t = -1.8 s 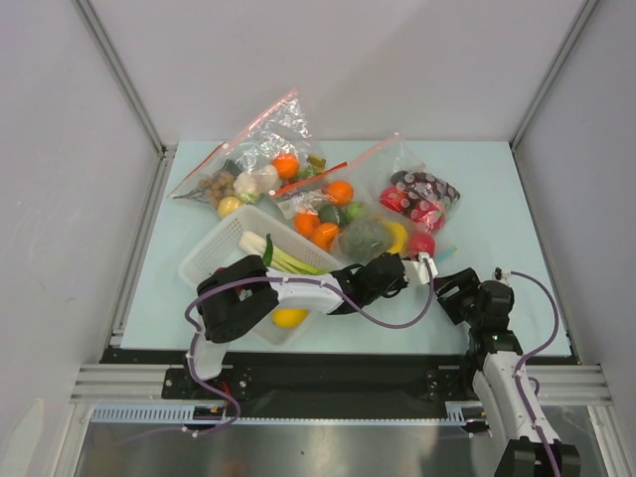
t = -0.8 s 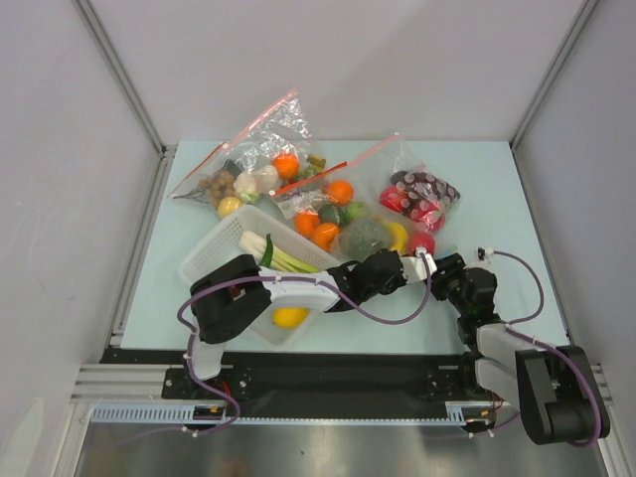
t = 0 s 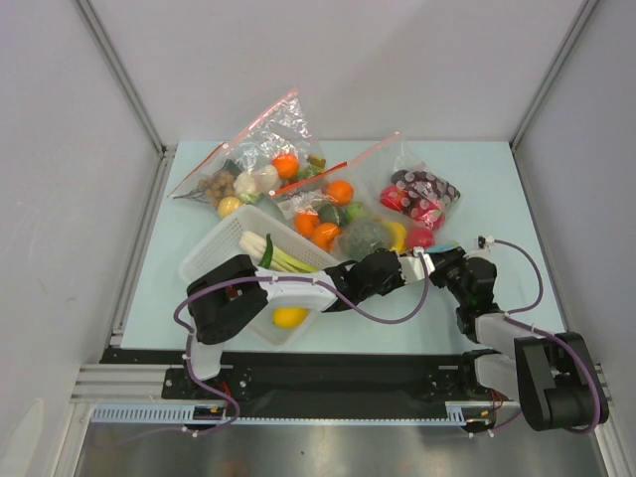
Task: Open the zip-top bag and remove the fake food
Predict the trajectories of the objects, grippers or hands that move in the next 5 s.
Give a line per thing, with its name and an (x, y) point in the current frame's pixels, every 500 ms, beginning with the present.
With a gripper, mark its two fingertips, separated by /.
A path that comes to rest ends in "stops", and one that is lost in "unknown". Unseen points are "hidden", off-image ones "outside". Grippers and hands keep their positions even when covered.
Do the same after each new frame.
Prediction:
clear bag with blue zipper: (391, 242) (391, 241) (392, 241) (392, 242) (392, 244) (391, 244) (390, 244) (394, 244) (400, 242) (404, 249) (402, 257)
large red apple: (419, 240) (419, 237) (421, 236) (421, 236) (421, 236) (421, 236) (420, 235) (421, 229) (418, 223) (414, 227) hidden
yellow banana bunch: (392, 236) (392, 235) (393, 235) (393, 235) (393, 235) (393, 235) (392, 235) (395, 239) (405, 244) (412, 249) (410, 250)
green netted melon: (364, 241) (365, 241) (366, 241) (366, 241) hidden hidden hidden hidden (378, 252) (390, 268) (391, 277)
robot's left gripper: (397, 267)/(398, 269) (399, 263)/(401, 268) (401, 266)/(401, 266) (397, 260)/(397, 260) (397, 263)/(397, 263) (397, 263)/(397, 263) (397, 261)/(397, 261) (393, 245)/(393, 245) (390, 221)/(390, 221) (385, 211)/(385, 211) (397, 207)/(414, 229)
robot's right gripper: (417, 252)/(417, 252) (417, 249)/(417, 249) (419, 251)/(419, 251) (424, 249)/(430, 254) (404, 266)/(411, 270) (399, 268)/(407, 272) (391, 267)/(397, 269) (407, 258)/(407, 258) (431, 250)/(431, 250) (445, 237)/(445, 237) (426, 248)/(426, 248)

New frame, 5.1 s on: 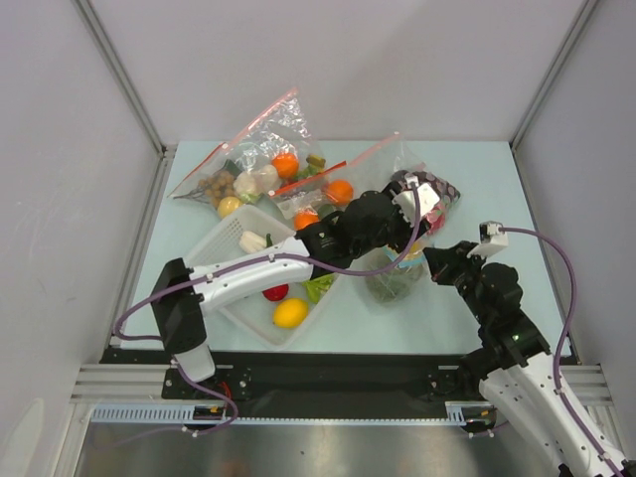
green netted melon: (391, 278) (389, 280) (387, 279) (384, 278) (379, 273) stops
robot's left gripper: (401, 205)/(418, 227) (396, 223)/(396, 223) (398, 225)/(398, 225) (395, 224)/(395, 224) (367, 204)/(367, 204) (380, 201)/(395, 218) (408, 215)/(419, 235) (390, 235)/(402, 254) (381, 231)/(397, 252) (369, 227)/(387, 252) (374, 238)/(377, 243)
robot's right gripper: (426, 248)/(426, 248) (427, 250)/(428, 250) (409, 225)/(423, 224) (418, 228)/(418, 228) (443, 229)/(443, 229) (436, 231)/(436, 231) (431, 231)/(431, 231) stops

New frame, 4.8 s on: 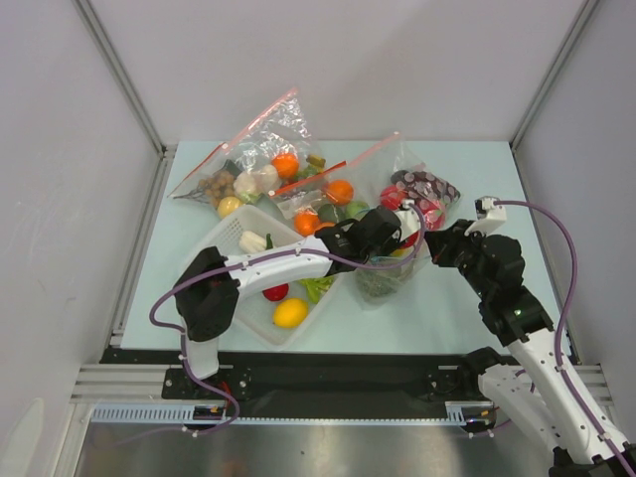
large red apple: (406, 237) (402, 247) (400, 251) (402, 253) (406, 254) (406, 254) (408, 259) (409, 259) hidden hidden hidden
robot's left gripper: (371, 232)/(381, 245) (372, 239)/(376, 245) (372, 238)/(376, 244) (370, 227)/(384, 248) (382, 228)/(401, 253) (394, 232)/(413, 259) (396, 242)/(414, 269) (402, 254)/(410, 265) (397, 231)/(407, 247) (350, 198)/(365, 213) (241, 236)/(258, 238)

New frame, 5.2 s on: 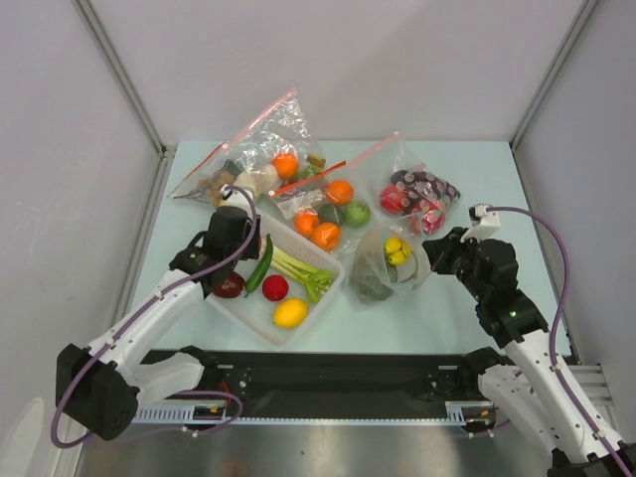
clear bag with blue zipper: (389, 264) (389, 264) (388, 265) (386, 266) (386, 267) (385, 268) (384, 264) (384, 255) (386, 247) stops
yellow banana bunch: (396, 251) (396, 253) (395, 253) (395, 253) (396, 255) (397, 258) (400, 258) (400, 249) (396, 236) (390, 224) (381, 226)
green netted melon: (374, 277) (374, 277) (373, 277) (371, 278) (371, 278) (370, 278) (369, 272) (369, 262) (370, 253) (370, 244) (367, 250)
robot's left gripper: (236, 239)/(254, 241) (224, 241)/(256, 242) (294, 186)/(327, 199) (390, 207)/(414, 231) (389, 248)/(408, 267) (384, 245)/(407, 265) (397, 263)/(398, 263) (400, 254)/(400, 254) (388, 238)/(388, 238) (381, 231)/(381, 231) (358, 237)/(358, 237)

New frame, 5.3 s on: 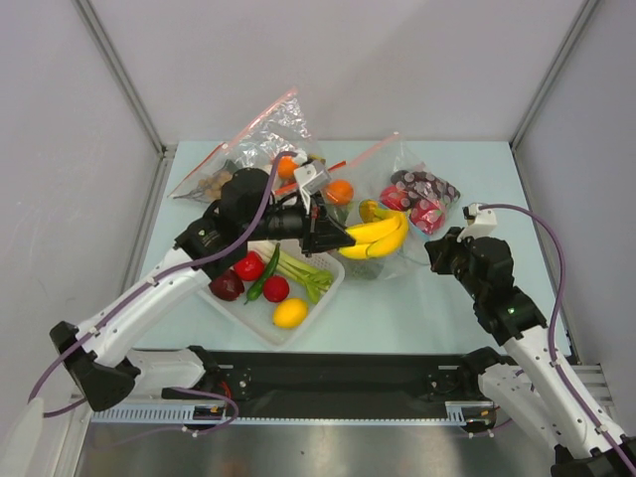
clear bag with blue zipper: (384, 246) (385, 249) (386, 252) (386, 252) (386, 252) (386, 252) (383, 252) (381, 253) (380, 259) (382, 266) (382, 272)
yellow banana bunch: (375, 231) (399, 238) (293, 183) (236, 230) (250, 237) (258, 247) stops
green netted melon: (365, 256) (368, 265) (369, 264) (370, 265) (371, 265) (372, 265) (370, 265) (369, 265) (369, 268) (372, 273) (372, 278)
small round red fruit: (275, 288) (275, 288) (275, 288) (275, 288) (275, 288) (272, 293) (266, 301) stops
robot's left gripper: (354, 238)/(354, 238) (376, 244)/(376, 244) (288, 206)/(288, 206) (237, 241)/(237, 241) (253, 244)/(253, 244) (250, 246)/(271, 245) (288, 208)/(312, 215) (388, 217)/(409, 236) (385, 242)/(403, 260) (374, 247)/(391, 265) (369, 255)/(394, 278)
robot's right gripper: (428, 243)/(428, 243) (421, 240)/(421, 240) (426, 240)/(426, 240) (425, 240)/(425, 240) (424, 240)/(424, 240) (423, 240)/(423, 240) (416, 240)/(416, 240) (411, 241)/(411, 241) (410, 243)/(410, 243) (412, 247)/(412, 247) (411, 251)/(411, 251)

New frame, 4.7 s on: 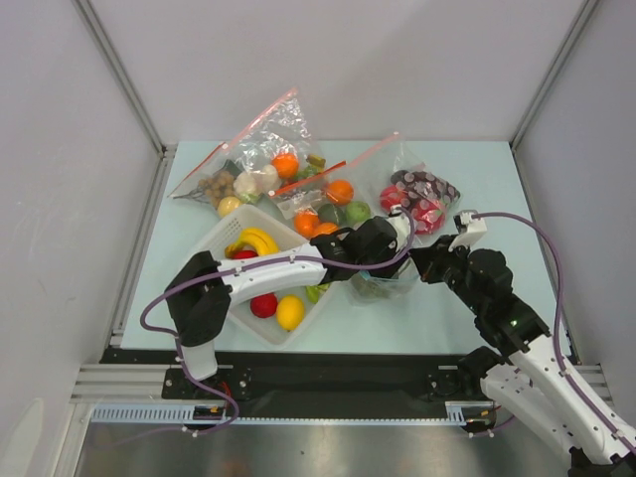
clear bag with blue zipper: (383, 269) (381, 273) (373, 289) (370, 298) (373, 296) (373, 295) (371, 295) (371, 296) (375, 295) (379, 289) (380, 286)
green netted melon: (373, 275) (371, 279) (360, 301) (355, 314) (358, 313) (357, 311) (355, 313) (354, 316) (358, 316) (382, 282) (388, 274)
robot's left gripper: (372, 254)/(391, 272) (369, 256)/(395, 278) (379, 270)/(390, 280) (367, 283)/(378, 295) (375, 284)/(391, 307) (384, 276)/(398, 298) (387, 282)/(389, 286) (385, 283)/(385, 283) (390, 271)/(390, 271) (394, 247)/(394, 247) (406, 228)/(406, 228)
robot's right gripper: (411, 250)/(411, 250) (411, 251)/(411, 251) (411, 251)/(411, 251) (413, 254)/(413, 254) (417, 250)/(417, 250) (422, 252)/(422, 252) (423, 256)/(423, 256) (420, 254)/(420, 254) stops

